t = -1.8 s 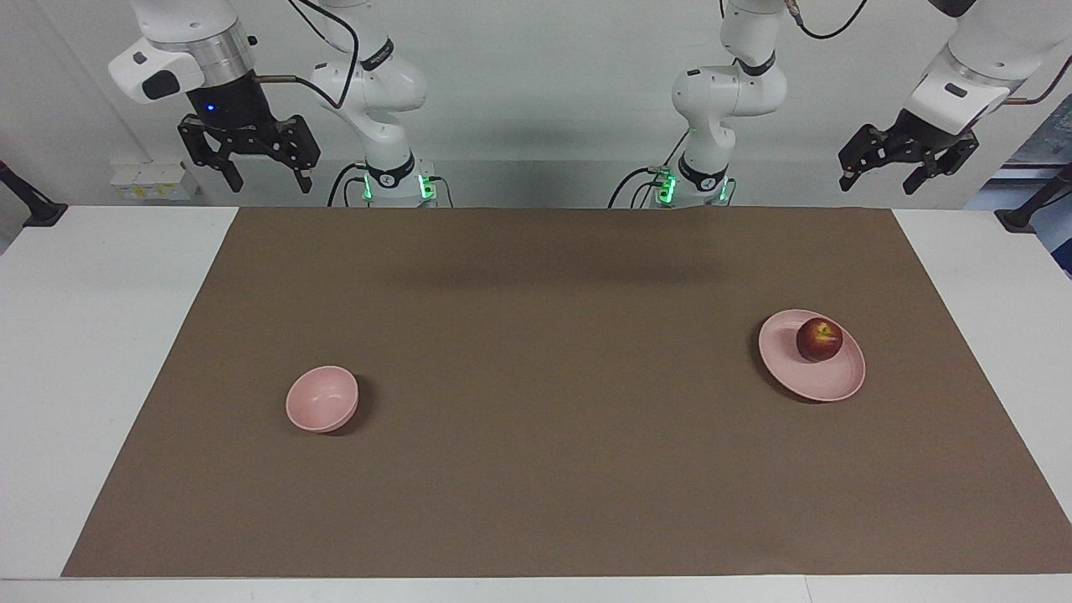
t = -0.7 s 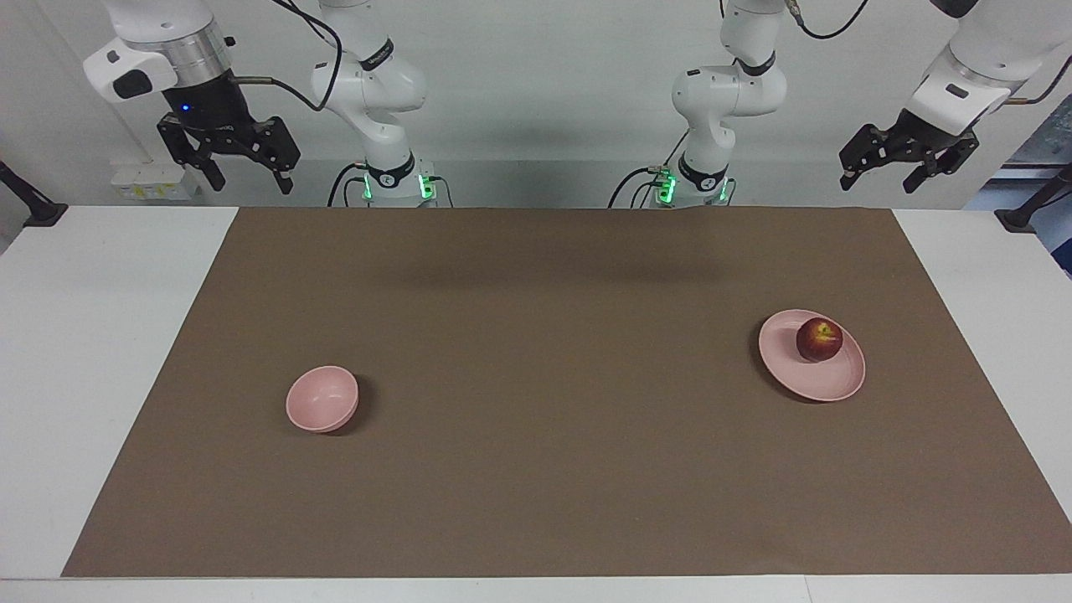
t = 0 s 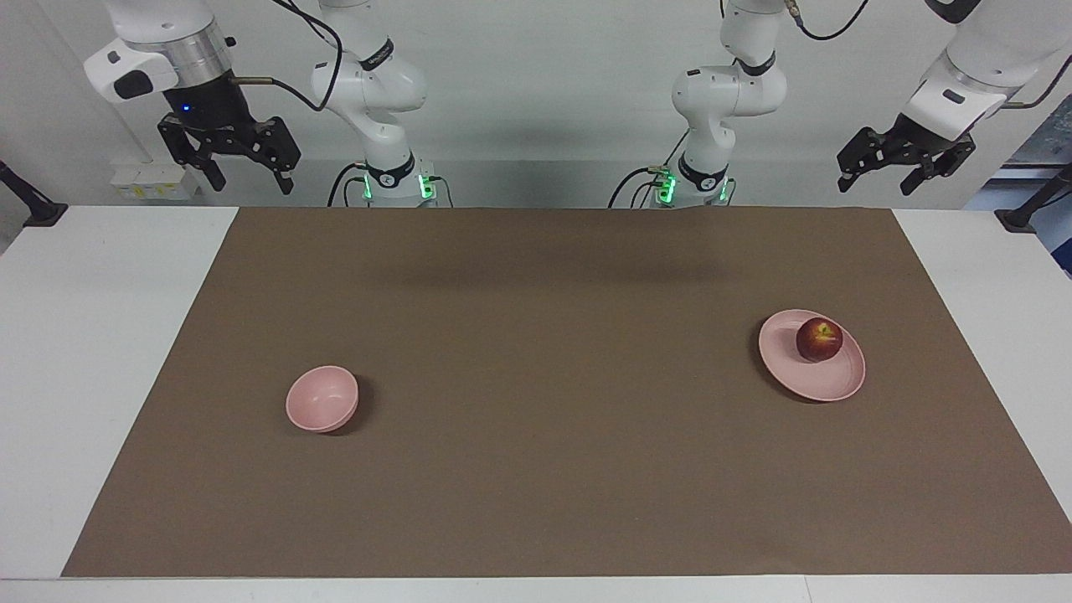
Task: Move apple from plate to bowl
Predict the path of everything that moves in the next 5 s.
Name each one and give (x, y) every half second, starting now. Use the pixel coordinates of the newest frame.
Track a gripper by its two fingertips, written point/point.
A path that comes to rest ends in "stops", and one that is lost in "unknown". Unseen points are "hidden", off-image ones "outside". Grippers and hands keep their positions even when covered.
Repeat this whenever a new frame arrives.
red apple: (819, 338) (819, 338) (819, 338) (819, 338) (818, 338) (816, 338) (811, 341) (807, 347) (797, 354) (763, 362) (702, 353)
robot's left gripper: (846, 187)/(904, 189) (844, 208)/(902, 210) (836, 263)/(890, 263) (828, 310)/(877, 309) (798, 344)/(844, 343) (796, 345)/(834, 344) (792, 347)/(830, 346) (789, 357)/(823, 352) (786, 358)/(818, 352) (740, 370)/(777, 370) (684, 359)/(717, 357)
robot's right gripper: (223, 185)/(286, 189) (226, 185)/(288, 189) (230, 185)/(293, 188) (236, 187)/(298, 190) (239, 190)/(301, 193) (242, 193)/(303, 195) (247, 193)/(309, 195) (250, 193)/(312, 194) (257, 193)/(318, 194) (286, 204)/(345, 203) (304, 211)/(362, 210)

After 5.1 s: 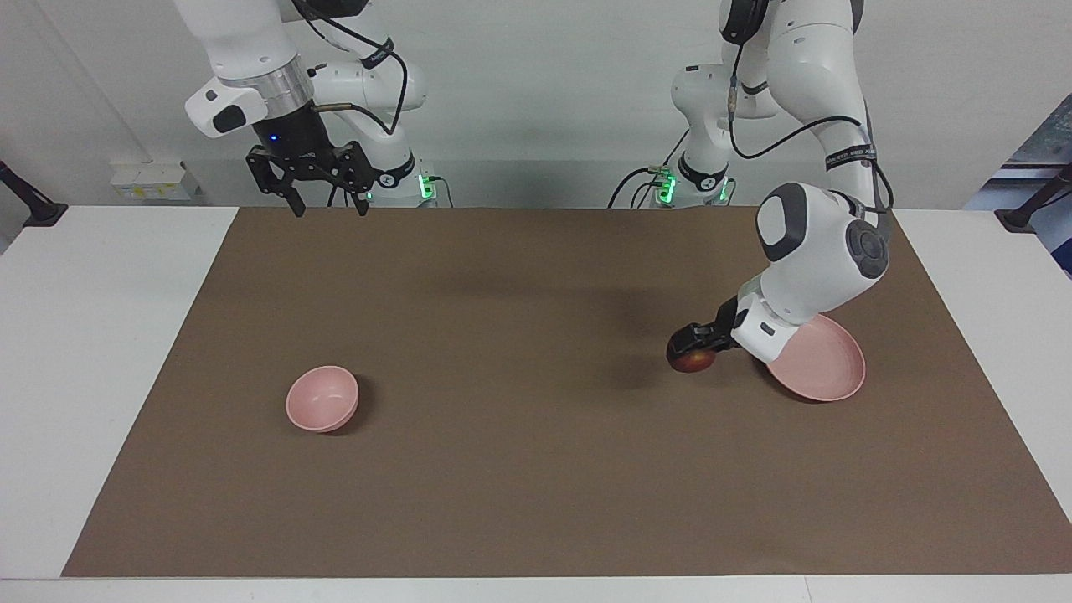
red apple: (692, 350) (652, 337) (608, 315) (578, 298) (539, 263) (512, 242) (495, 227) (488, 221) (485, 220) (476, 231) (444, 264)
robot's left gripper: (674, 356)/(707, 354) (636, 344)/(662, 337) (596, 322)/(618, 317) (563, 302)/(587, 300) (526, 272)/(548, 261) (498, 249)/(516, 230) (486, 241)/(504, 221) (476, 231)/(495, 211) (474, 234)/(495, 211) (489, 255)/(511, 231) (531, 289)/(557, 267)
robot's right gripper: (303, 212)/(362, 211) (346, 228)/(397, 223) (387, 246)/(431, 230) (410, 259)/(451, 239) (438, 269)/(474, 243) (462, 256)/(489, 222) (476, 245)/(495, 207) (480, 241)/(496, 205) (482, 240)/(496, 207) (475, 248)/(489, 216) (443, 274)/(460, 245)

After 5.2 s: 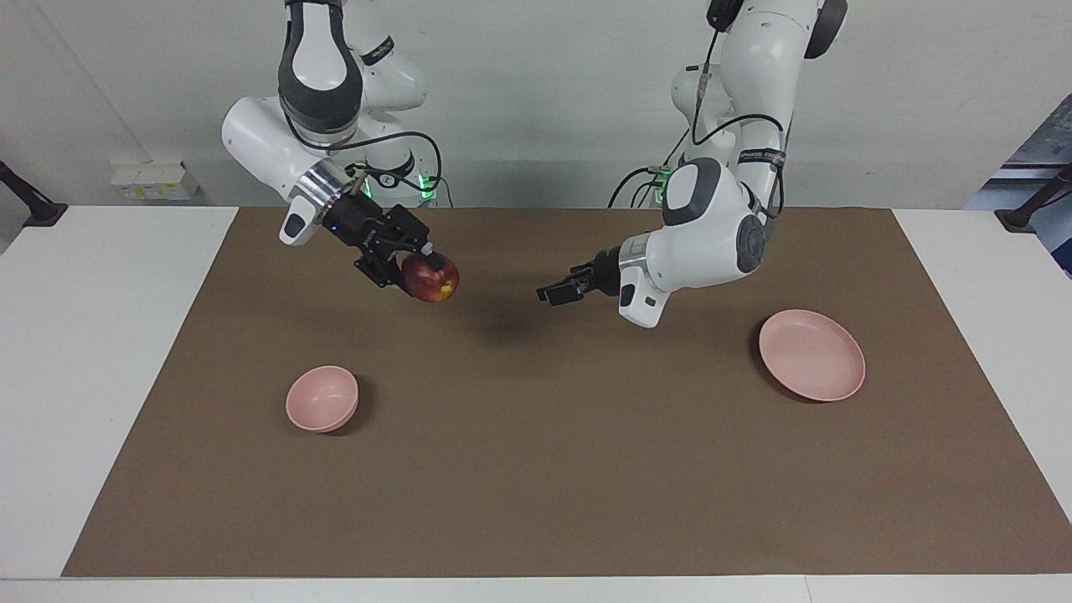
red apple: (431, 278) (364, 320) (312, 355) (312, 385) (319, 393) stops
robot's left gripper: (541, 296)/(571, 276) (574, 313)/(606, 293) (621, 332)/(660, 317) (695, 344)/(740, 339) (761, 309)/(811, 306) (799, 273)/(856, 275) (807, 271)/(863, 272) (811, 267)/(868, 268) (821, 241)/(880, 241) (823, 236)/(879, 240) (826, 213)/(884, 217)
robot's right gripper: (418, 294)/(441, 270) (346, 332)/(384, 319) (289, 362)/(337, 354) (277, 393)/(327, 385) (297, 399)/(345, 392) (291, 397)/(338, 391) (290, 397)/(342, 390) (284, 398)/(339, 392) (256, 354)/(315, 357) (240, 258)/(302, 262) (242, 193)/(304, 198)

